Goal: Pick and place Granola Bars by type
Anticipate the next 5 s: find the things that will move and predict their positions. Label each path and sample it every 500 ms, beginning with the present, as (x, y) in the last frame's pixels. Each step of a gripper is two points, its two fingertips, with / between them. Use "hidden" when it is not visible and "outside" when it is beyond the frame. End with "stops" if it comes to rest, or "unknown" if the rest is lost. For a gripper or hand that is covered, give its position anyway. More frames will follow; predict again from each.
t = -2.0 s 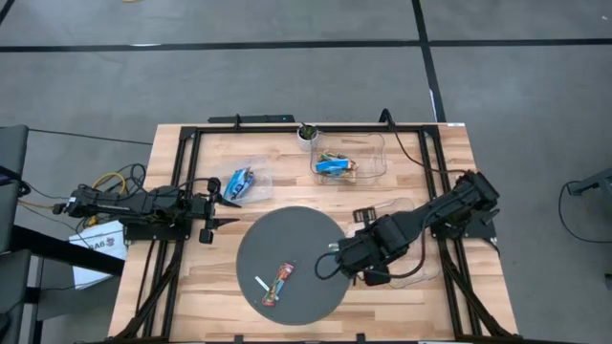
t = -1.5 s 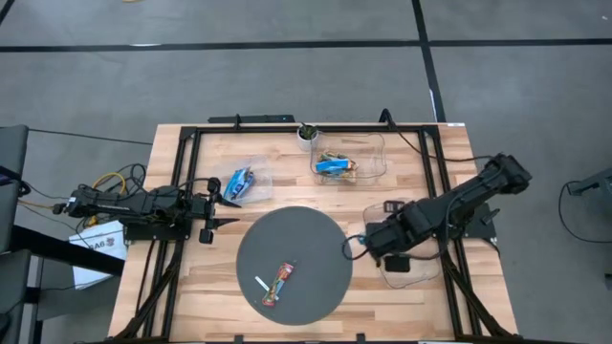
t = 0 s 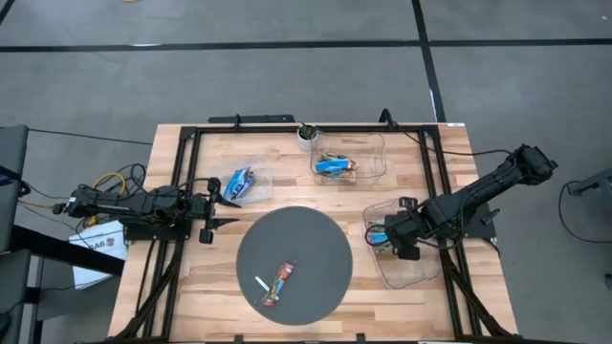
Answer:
red granola bar: (278, 284) (278, 284) (278, 284) (278, 284) (278, 284) (278, 284) (278, 284) (278, 284) (278, 285) (281, 283) (294, 275)
robot's right gripper: (396, 236)/(396, 228) (387, 234)/(388, 219) (365, 239)/(366, 222) (330, 253)/(327, 236) (301, 268)/(296, 252) (291, 281)/(281, 269) (282, 292)/(271, 282) (284, 286)/(274, 275) (283, 284)/(281, 281) (281, 282)/(280, 282) (299, 268)/(299, 268)

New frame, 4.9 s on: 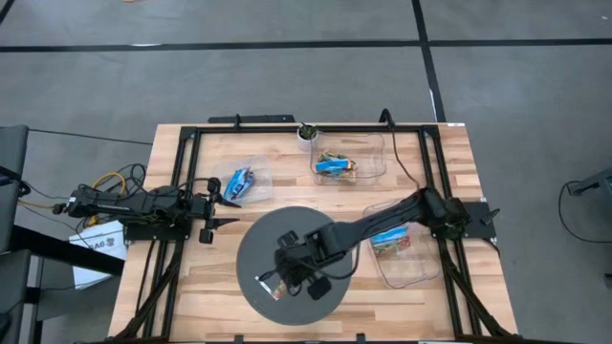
blue granola bar: (388, 234) (388, 234) (388, 234) (388, 234) (388, 235) (387, 235) (387, 235) (387, 235) (387, 236) (388, 242) (389, 247)
red granola bar: (288, 279) (320, 257) (345, 246) (365, 235) (377, 225) (382, 221) (384, 222) (384, 224) (383, 227) (381, 230) (380, 233)
robot's right gripper: (292, 273)/(292, 273) (329, 250)/(329, 250) (356, 242)/(356, 242) (378, 234)/(378, 234) (389, 223)/(389, 222) (393, 219)/(393, 219) (391, 222)/(391, 222) (396, 226)/(396, 226) (392, 232)/(392, 232) (390, 238)/(390, 236) (385, 241)/(385, 235)

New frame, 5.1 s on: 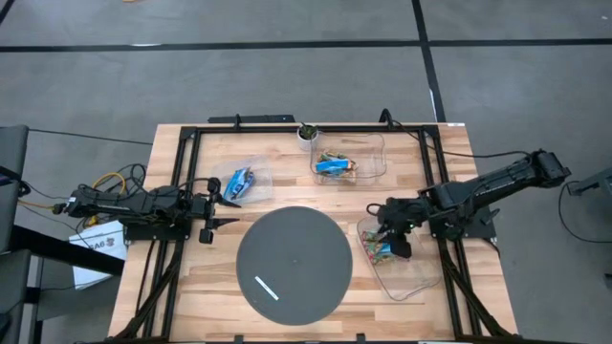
robot's right gripper: (379, 242)/(379, 234) (387, 259)/(379, 248) (410, 265)/(400, 254) (400, 247)/(393, 236) (389, 233)/(384, 222) stops

